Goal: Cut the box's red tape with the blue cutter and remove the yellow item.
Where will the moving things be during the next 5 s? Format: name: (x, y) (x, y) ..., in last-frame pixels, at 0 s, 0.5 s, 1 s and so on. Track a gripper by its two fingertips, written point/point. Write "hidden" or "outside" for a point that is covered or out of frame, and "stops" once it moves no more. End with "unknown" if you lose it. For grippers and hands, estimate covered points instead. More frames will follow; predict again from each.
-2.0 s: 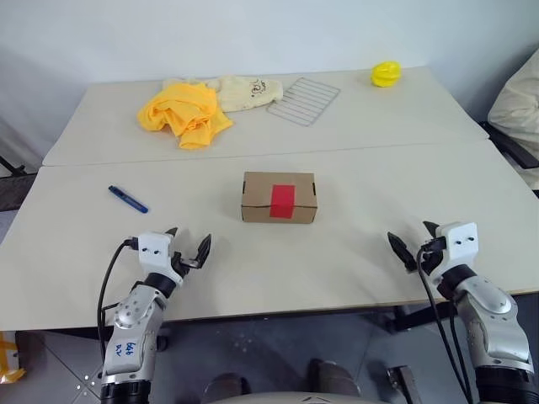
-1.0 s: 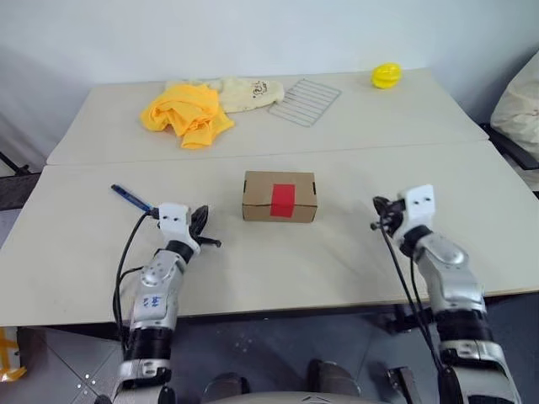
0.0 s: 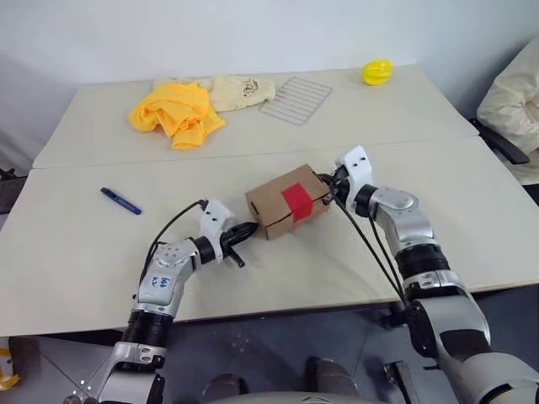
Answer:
cardboard box with red tape: (287, 201) (286, 199) (286, 199) (291, 197) (293, 208) (296, 208) (300, 208) (303, 213) (308, 224) (319, 242) (319, 242)
left gripper: (256, 223)/(258, 226) (249, 220)/(251, 222) (222, 192)/(226, 194) (249, 197)/(252, 200) (280, 238)/(281, 241) (266, 217)/(268, 220) (245, 188)/(247, 190) (258, 187)/(260, 190) (272, 198)/(273, 202) (285, 204)/(287, 207) (258, 186)/(265, 189)
right gripper: (317, 177)/(319, 174) (351, 163)/(354, 160) (349, 212)/(352, 210) (323, 198)/(326, 195) (318, 187)/(321, 184) (326, 207)/(328, 205) (334, 235)/(337, 233) (341, 233)/(343, 230) (345, 230)/(348, 227) (361, 234)/(364, 232) (391, 218)/(400, 213)

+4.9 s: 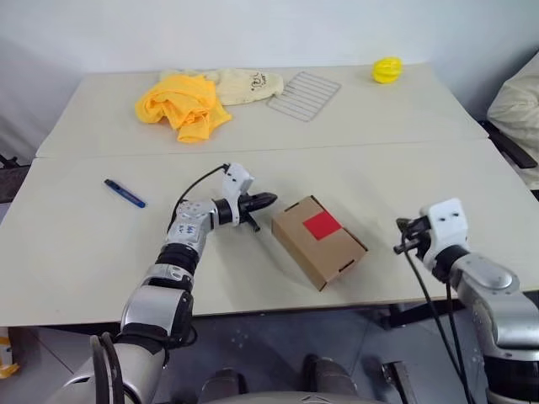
left gripper: (275, 194)/(277, 198) (186, 150)/(219, 152) (137, 187)/(174, 167) (128, 206)/(164, 181) (124, 215)/(157, 191) (123, 216)/(150, 197) (125, 213)/(140, 203) (124, 212)/(133, 208) (122, 212)/(129, 210) stops
right gripper: (396, 221)/(400, 219) (374, 203)/(400, 188) (354, 216)/(370, 187) (351, 208)/(359, 175) (356, 203)/(361, 169) (357, 203)/(364, 169) (358, 204)/(365, 170) (359, 203)/(367, 169) (362, 202)/(371, 169) stops

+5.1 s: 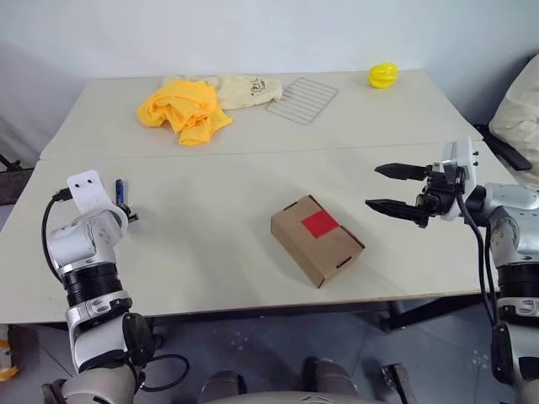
blue cutter: (120, 199) (116, 203) (135, 206) (189, 229) (224, 253) (226, 269) (226, 269) (226, 270) (225, 270) (225, 273) (226, 279)
left gripper: (118, 210)/(125, 210) (114, 212)/(121, 212) (126, 218)/(132, 221) (177, 236)/(180, 241) (209, 253)/(210, 261) (211, 263)/(214, 277) (212, 256)/(217, 292) (211, 257)/(214, 281) (213, 263)/(214, 279) (213, 269)/(213, 279) (214, 276)/(214, 285)
right gripper: (365, 202)/(374, 169) (365, 201)/(375, 169) (370, 199)/(380, 166) (342, 225)/(351, 190) (325, 245)/(332, 207) (317, 251)/(322, 213) (315, 256)/(319, 218) (302, 265)/(302, 226) (289, 280)/(286, 239) (269, 288)/(264, 251) (260, 281)/(257, 263)

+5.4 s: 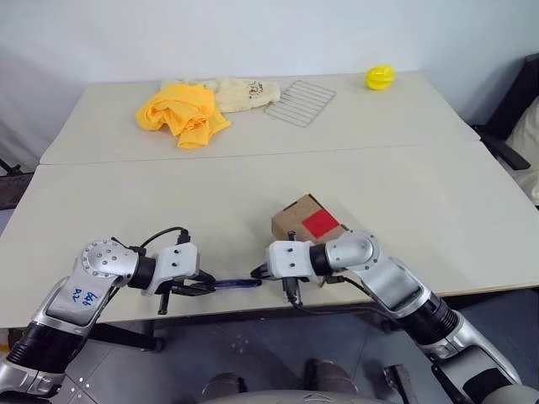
blue cutter: (227, 284) (228, 288) (228, 290) (227, 291) (225, 291) (234, 284) (244, 219) (248, 183) (250, 183) (249, 181) (298, 165)
left gripper: (216, 281)/(216, 290) (217, 284)/(217, 294) (217, 286)/(217, 295) (217, 287)/(217, 296) (217, 288)/(217, 297) (223, 281)/(224, 291) (230, 221)/(233, 229) (232, 185)/(237, 194) (238, 183)/(242, 194) (240, 178)/(246, 191) (211, 153)/(236, 172)
right gripper: (252, 276)/(251, 273) (254, 284)/(253, 280) (253, 288)/(252, 284) (245, 289)/(244, 286) (225, 292)/(224, 289) (233, 268)/(232, 259) (269, 215)/(283, 187) (266, 181)/(280, 167) (259, 186)/(275, 167) (260, 180)/(268, 170) (311, 165)/(314, 158)

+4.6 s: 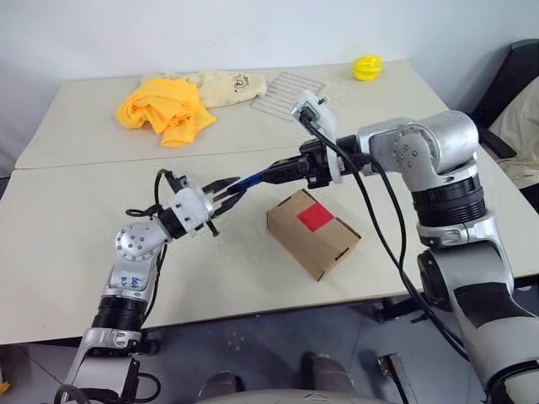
cardboard box with red tape: (313, 235) (317, 235) (319, 235) (319, 235) (321, 235) (323, 235) stops
blue cutter: (249, 181) (310, 161) (360, 147) (376, 168) (367, 179) (358, 192) (361, 202) (369, 212) (385, 218) (417, 204) (428, 178)
left gripper: (240, 177)/(247, 190) (204, 147)/(233, 167) (238, 157)/(259, 179) (302, 196)/(306, 203) (308, 213)/(309, 217) (306, 213)/(307, 217) (307, 213)/(308, 217) stops
right gripper: (260, 178)/(266, 170) (324, 162)/(326, 155) (374, 151)/(376, 145) (390, 171)/(393, 165) (379, 182)/(382, 176) (368, 195)/(371, 188) (371, 206)/(375, 199) (380, 216)/(385, 209) (397, 224)/(403, 217) (428, 213)/(434, 206) (435, 194)/(441, 189)

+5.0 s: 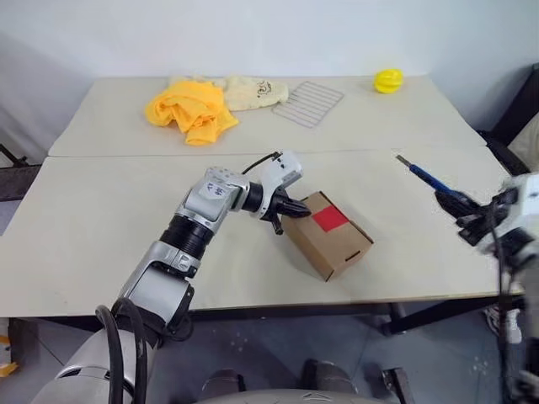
blue cutter: (428, 178) (401, 217) (396, 219) (400, 221) stops
left gripper: (310, 210)/(311, 215) (312, 210)/(312, 215) (308, 205)/(309, 209) (286, 198)/(287, 201) (294, 232)/(295, 236) (294, 232)/(294, 235) (276, 223)/(276, 225) (258, 201)/(258, 204) (319, 199)/(320, 203) (323, 221)/(323, 225) (320, 222)/(320, 226)
right gripper: (435, 194)/(441, 189) (407, 230)/(415, 227) (412, 216)/(445, 197) (378, 210)/(382, 205) (355, 222)/(358, 219) (350, 246)/(351, 241) (363, 233)/(364, 229) (388, 216)/(393, 211) (371, 223)/(400, 202) (346, 236)/(377, 221) (363, 261)/(389, 239)

